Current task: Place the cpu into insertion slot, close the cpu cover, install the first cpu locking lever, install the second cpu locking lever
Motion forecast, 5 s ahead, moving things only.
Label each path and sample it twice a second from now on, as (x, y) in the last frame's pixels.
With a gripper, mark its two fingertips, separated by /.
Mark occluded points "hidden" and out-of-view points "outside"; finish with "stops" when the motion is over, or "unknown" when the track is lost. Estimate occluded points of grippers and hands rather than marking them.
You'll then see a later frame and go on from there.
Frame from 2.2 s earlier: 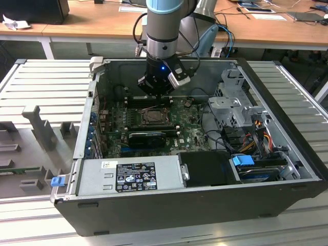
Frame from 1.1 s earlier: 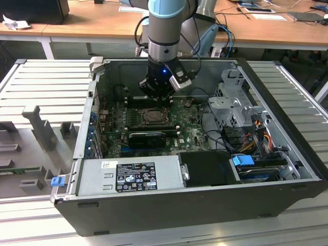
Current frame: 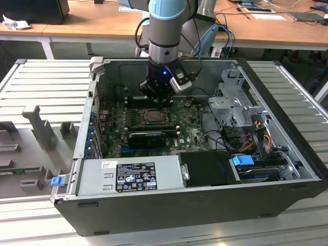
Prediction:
gripper: (159, 108)/(159, 108) (159, 108)/(159, 108) (159, 108)/(159, 108) (160, 104)/(160, 104) (160, 105)/(160, 105) (160, 106)/(160, 106) (160, 106)/(160, 106) (161, 100)/(161, 100) (161, 103)/(161, 103) (162, 107)/(161, 107) (162, 114)/(162, 114)

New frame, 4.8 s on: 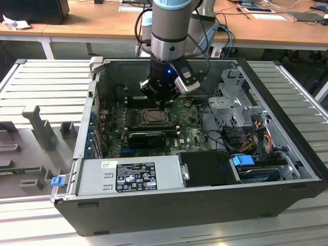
gripper: (162, 111)/(161, 111) (162, 118)/(162, 118) (162, 117)/(162, 117) (160, 119)/(160, 119) (153, 119)/(153, 119) (149, 121)/(148, 121) (147, 123)/(147, 123) (146, 123)/(146, 123) (145, 124)/(145, 124) (143, 124)/(143, 124) (142, 125)/(142, 125)

